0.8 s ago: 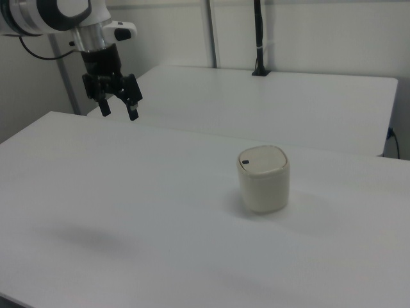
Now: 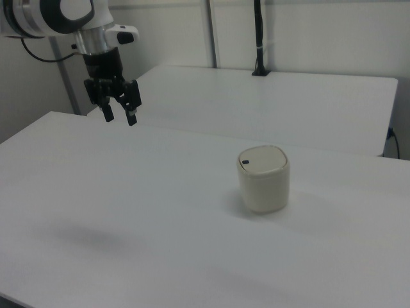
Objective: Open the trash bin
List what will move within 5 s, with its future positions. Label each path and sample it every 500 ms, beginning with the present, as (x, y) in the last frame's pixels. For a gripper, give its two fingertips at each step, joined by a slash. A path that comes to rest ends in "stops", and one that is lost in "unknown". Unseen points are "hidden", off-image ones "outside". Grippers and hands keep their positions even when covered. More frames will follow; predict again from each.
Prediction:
cream trash bin lid: (264, 159) (264, 159) (264, 159) (264, 159) (264, 159) (264, 159) (264, 159) (268, 151) (271, 146) (275, 143) (277, 141)
gripper: (134, 124)/(112, 120) (125, 127)/(124, 127) (162, 127)/(162, 127) (221, 141)/(221, 141) (249, 148)/(249, 148) (252, 161)/(252, 161) (252, 162)/(252, 162) (249, 156)/(249, 156) (175, 122)/(175, 122) (137, 123)/(134, 123) (144, 123)/(121, 120)

